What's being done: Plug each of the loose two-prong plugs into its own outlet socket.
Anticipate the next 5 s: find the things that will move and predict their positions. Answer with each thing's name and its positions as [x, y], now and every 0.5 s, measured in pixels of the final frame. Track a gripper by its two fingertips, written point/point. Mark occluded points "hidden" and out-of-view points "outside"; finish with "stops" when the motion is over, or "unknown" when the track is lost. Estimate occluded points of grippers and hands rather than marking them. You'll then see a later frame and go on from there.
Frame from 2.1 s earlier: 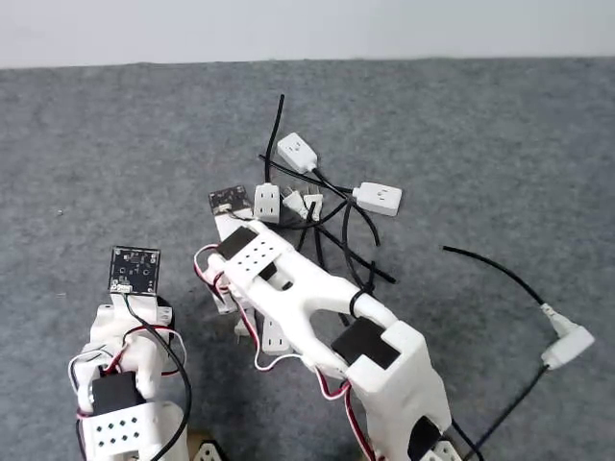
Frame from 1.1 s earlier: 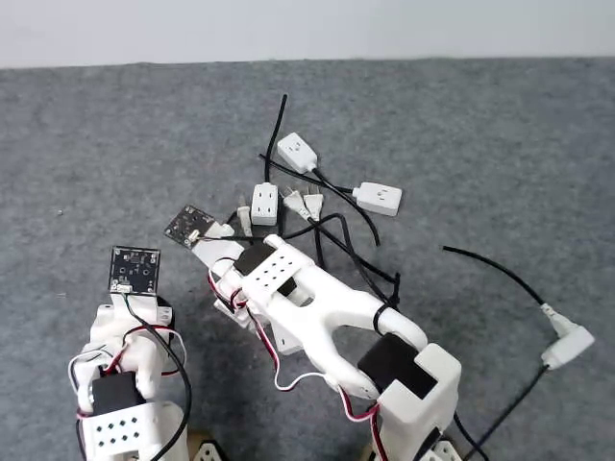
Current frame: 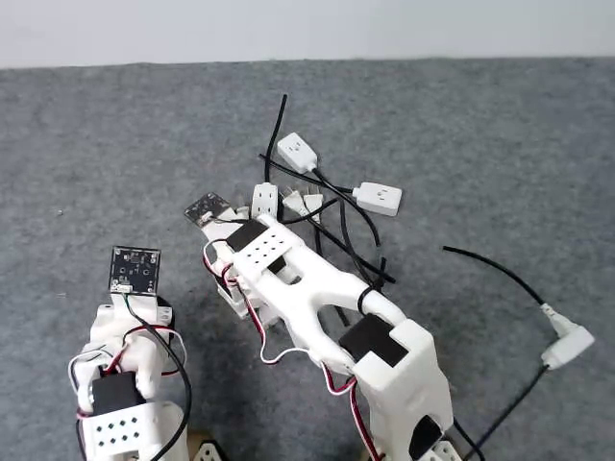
white two-prong plug with black cord: [248, 286] [249, 286] [256, 291] hidden hidden hidden [311, 271] [313, 280] hidden hidden [308, 278]
left gripper: [144, 300]/[160, 299] [144, 300]/[160, 299] [154, 302]/[167, 303] [179, 302]/[191, 305] [204, 303]/[215, 308] [208, 302]/[218, 308] [191, 300]/[202, 304] stops
right gripper: [253, 308]/[266, 299] [255, 308]/[267, 299] [271, 311]/[283, 301] [273, 307]/[285, 296] [275, 302]/[286, 292] [284, 297]/[296, 288] [296, 300]/[308, 291] [296, 308]/[308, 300] stops

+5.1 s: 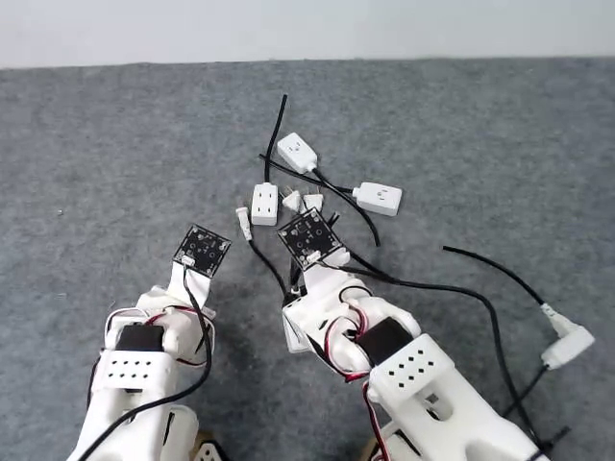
white socket block with black cord: [293, 304] [294, 305] [294, 305] [293, 304] [290, 304] [287, 304] [284, 303] [301, 295] [330, 282] hidden hidden
white two-prong plug with black cord: [308, 278] [318, 287] [326, 294] [330, 292] [334, 295] [339, 298] [344, 301] [360, 298] [386, 286] hidden hidden
right gripper: [292, 307]/[305, 299] [295, 312]/[307, 303] [297, 315]/[309, 307] [296, 317]/[308, 308] [292, 325]/[309, 313] [288, 334]/[310, 319] [284, 342]/[311, 324] [306, 330]/[331, 314] [407, 310]/[434, 304] [552, 338]/[570, 351] [609, 376]/[613, 398]

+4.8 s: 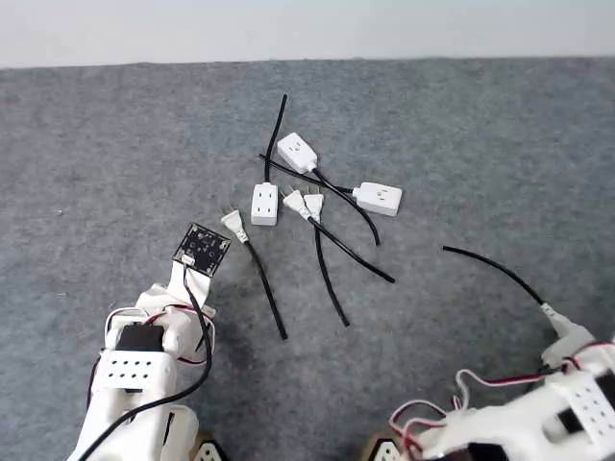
white socket block with black cord: [267, 178] [267, 178] [267, 178] [267, 178] [267, 178] [267, 178] [268, 177] [270, 177] [281, 201] [257, 246] [217, 286]
left gripper: [191, 299]/[202, 303] [184, 297]/[196, 301] [166, 296]/[189, 296] [167, 277]/[205, 277] [214, 227]/[255, 231] [242, 194]/[283, 197] [246, 190]/[283, 192] [253, 201]/[280, 203] [265, 222]/[291, 225] [241, 271]/[269, 269] [204, 313]/[234, 311]
right gripper: [612, 386]/[613, 408] [605, 361]/[613, 383] [502, 310]/[526, 317] [432, 282]/[462, 280] [430, 281]/[459, 279] [427, 282]/[456, 279] [423, 282]/[452, 279] stops

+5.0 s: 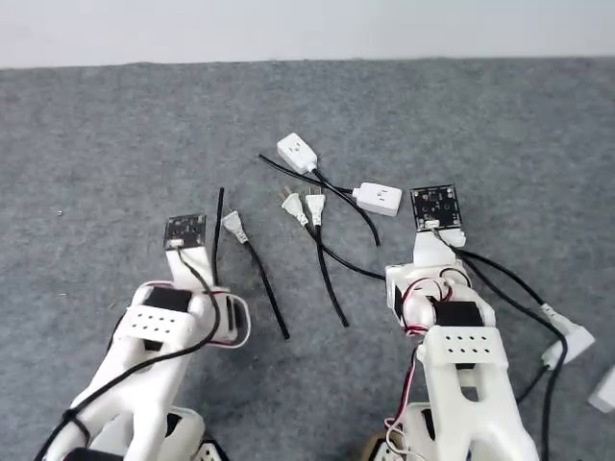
left gripper: [204, 313]/[234, 311] [204, 307]/[233, 307] [200, 316]/[247, 311] [153, 306]/[201, 285] [129, 293]/[174, 268] [118, 285]/[160, 259] stops
right gripper: [419, 284]/[448, 280] [418, 286]/[447, 282] [415, 286]/[444, 281] [338, 313]/[365, 295] [298, 323]/[324, 302] [275, 326]/[302, 304] [271, 324]/[296, 303] [273, 322]/[294, 305] [273, 318]/[286, 308] [267, 315]/[277, 307] [284, 310]/[293, 303]

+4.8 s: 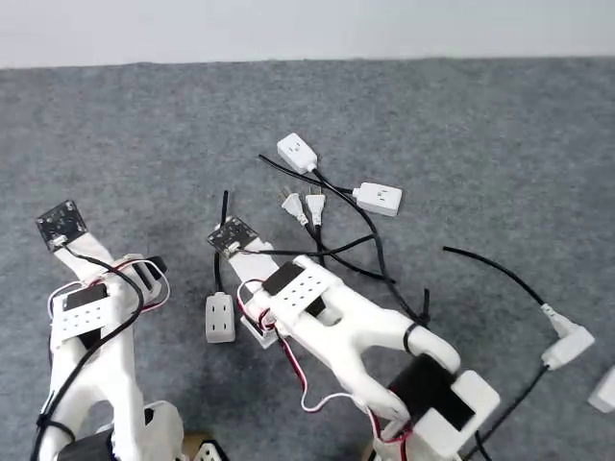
white two-prong plug with black cord: hidden [287, 265] [306, 305] [324, 346] [323, 346] [323, 346] [323, 346] [322, 345] [320, 344] [336, 325] [406, 312]
right gripper: [263, 313]/[272, 306] [315, 304]/[324, 298] [314, 283]/[323, 277] [313, 262]/[322, 255] [325, 298]/[344, 283] [345, 358]/[367, 337] [342, 371]/[362, 350] [339, 371]/[357, 354] [337, 368]/[351, 354] [350, 348]/[362, 338] [406, 325]/[419, 319]

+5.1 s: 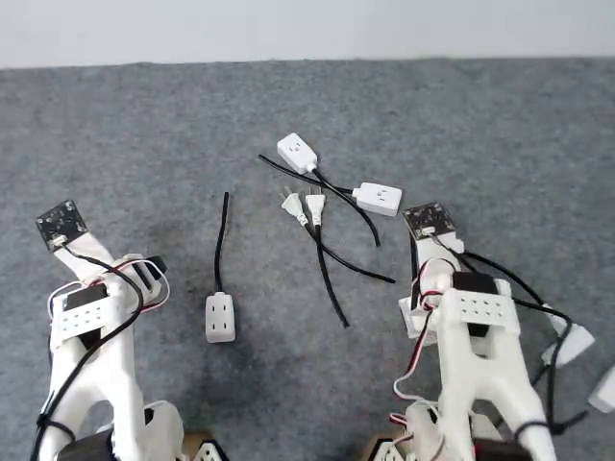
white two-prong plug with black cord: [419, 313] [418, 316] [416, 317] [415, 318] [413, 317] [408, 311] [378, 261] [240, 240] [220, 260] [230, 269] [237, 277]
left gripper: [118, 285]/[160, 259] [118, 285]/[160, 259] [118, 285]/[160, 259] [118, 285]/[160, 259] [118, 285]/[160, 259] [118, 285]/[160, 260] [126, 285]/[151, 275] [174, 298]/[187, 310] [181, 303]/[190, 317] [177, 302]/[189, 313] [174, 302]/[187, 310]
right gripper: [416, 324]/[430, 319] [414, 325]/[428, 321] [412, 327]/[426, 321] [411, 327]/[425, 320] [410, 327]/[424, 319] [406, 321]/[420, 315] [380, 285]/[393, 279] [259, 287]/[271, 277] [245, 309]/[257, 299] [245, 300]/[257, 290] [245, 293]/[257, 282]

